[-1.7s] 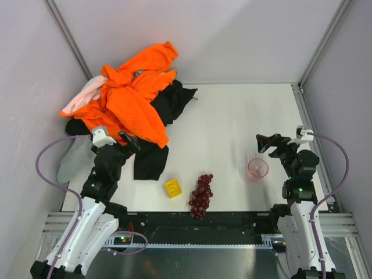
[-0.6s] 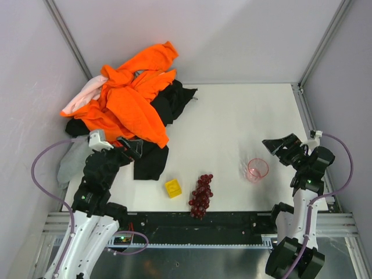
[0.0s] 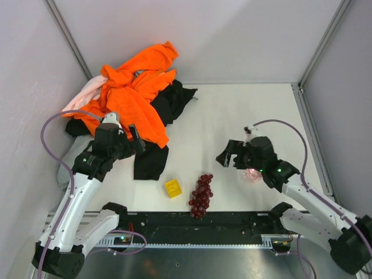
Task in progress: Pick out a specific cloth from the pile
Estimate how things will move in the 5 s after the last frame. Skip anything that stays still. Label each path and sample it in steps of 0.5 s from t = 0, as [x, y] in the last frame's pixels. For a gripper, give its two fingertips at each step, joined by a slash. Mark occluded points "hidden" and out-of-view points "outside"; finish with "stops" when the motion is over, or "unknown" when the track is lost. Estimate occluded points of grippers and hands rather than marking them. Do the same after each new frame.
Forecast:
robot's left gripper: [124, 150]/[144, 144] [122, 157]/[142, 150] [136, 165]/[154, 158] [145, 169]/[157, 164] [148, 152]/[154, 149] [143, 154]/[159, 145] [145, 159]/[160, 149] [151, 151]/[164, 141] [154, 144]/[166, 136] [161, 138]/[162, 138] [161, 145]/[162, 145]
robot's right gripper: [218, 158]/[234, 158] [216, 164]/[235, 163] [218, 165]/[237, 164] [220, 166]/[239, 165] [220, 166]/[239, 165] [220, 167]/[239, 165] [220, 169]/[239, 166] [221, 169]/[240, 166] stops

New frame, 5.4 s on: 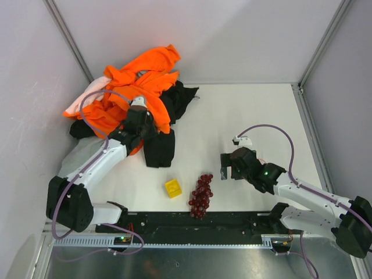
bright orange fleece garment: [131, 91] [128, 84] [126, 80] [124, 84] stops
black garment: [148, 121] [145, 113] [143, 107] [143, 110] stops
pale pink cloth: [88, 94] [85, 87] [84, 81] [90, 80] [92, 79] stops
robot's left gripper: [157, 129]/[158, 129] [135, 95]/[136, 95] [120, 86]/[121, 85] [128, 110]/[129, 110] [129, 110]/[130, 110] [125, 113]/[139, 103] [119, 116]/[135, 106] [116, 138]/[133, 127] [121, 145]/[137, 135] [122, 134]/[137, 125] [120, 131]/[137, 122]

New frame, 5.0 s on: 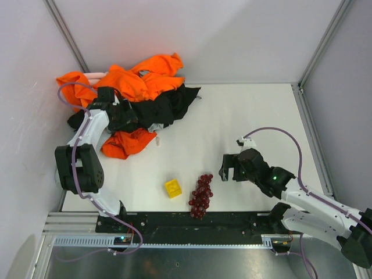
robot's left gripper: [120, 130]/[137, 122] [114, 132]/[132, 124] [125, 127]/[133, 124] [123, 108]/[127, 107] [124, 116]/[128, 114] stops
robot's right gripper: [220, 172]/[239, 169] [218, 172]/[236, 169] [216, 171]/[234, 169] [204, 166]/[222, 163] [182, 156]/[199, 153] [155, 149]/[172, 148] [137, 145]/[151, 149] [131, 146]/[143, 152] [136, 150]/[136, 150] [143, 149]/[143, 149] [149, 144]/[150, 144]

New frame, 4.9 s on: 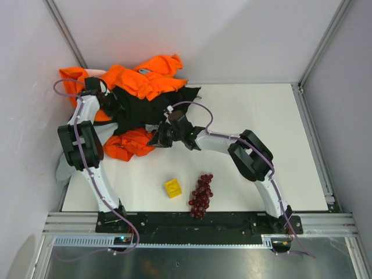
orange drawstring shorts: [129, 144] [131, 144] [133, 145] [142, 141] [164, 129] [188, 118] [234, 108] [249, 102] [257, 100] [266, 91] [285, 84]
robot's left gripper: [124, 116]/[128, 112] [124, 116]/[128, 112] [124, 116]/[128, 112] [124, 116]/[128, 112] [124, 116]/[128, 112] [124, 116]/[128, 112] [124, 116]/[128, 113] [123, 116]/[132, 110] [115, 110]/[131, 101] [131, 123]/[149, 121] [133, 136]/[153, 138]
robot's right gripper: [148, 145]/[149, 145] [153, 141]/[153, 141] [154, 135]/[154, 135] [162, 124]/[162, 124] [188, 96]/[188, 96] [219, 77]/[220, 77] [258, 57]/[258, 57] [274, 52]/[274, 52] [280, 51]/[280, 51] [292, 40]/[293, 40] [327, 26]/[328, 27]

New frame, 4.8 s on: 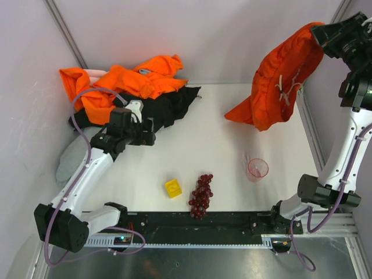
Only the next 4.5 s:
orange drawstring shorts: [280, 82] [292, 91] [275, 119] [270, 125] [270, 127] stops
robot's left gripper: [136, 136]/[156, 137] [130, 133]/[151, 135] [130, 135]/[150, 136] [129, 135]/[150, 137] [129, 135]/[150, 136] [129, 135]/[150, 137] [129, 135]/[150, 136] [134, 134]/[154, 137] [138, 142]/[156, 142] [135, 149]/[153, 148]
robot's right gripper: [316, 27]/[316, 27] [314, 48]/[314, 49] [293, 93]/[293, 93] [276, 131]/[276, 131] [271, 142]/[271, 142] [270, 131]/[282, 140] [264, 125]/[280, 135] [252, 133]/[271, 139] [257, 144]/[277, 149] [260, 145]/[280, 151]

